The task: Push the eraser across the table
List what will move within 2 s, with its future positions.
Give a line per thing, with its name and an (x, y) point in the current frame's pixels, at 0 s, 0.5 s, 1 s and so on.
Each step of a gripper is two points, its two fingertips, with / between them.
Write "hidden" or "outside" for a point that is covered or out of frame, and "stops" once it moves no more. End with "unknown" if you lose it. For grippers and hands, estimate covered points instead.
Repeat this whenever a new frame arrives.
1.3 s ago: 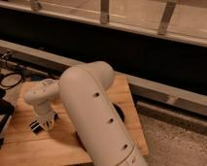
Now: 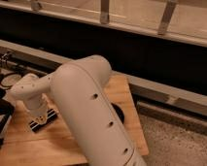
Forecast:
robot's right gripper: (41, 125)/(43, 125) (42, 127)/(43, 126) (43, 129)/(44, 128) (45, 131)/(46, 130) (45, 133)/(47, 132)

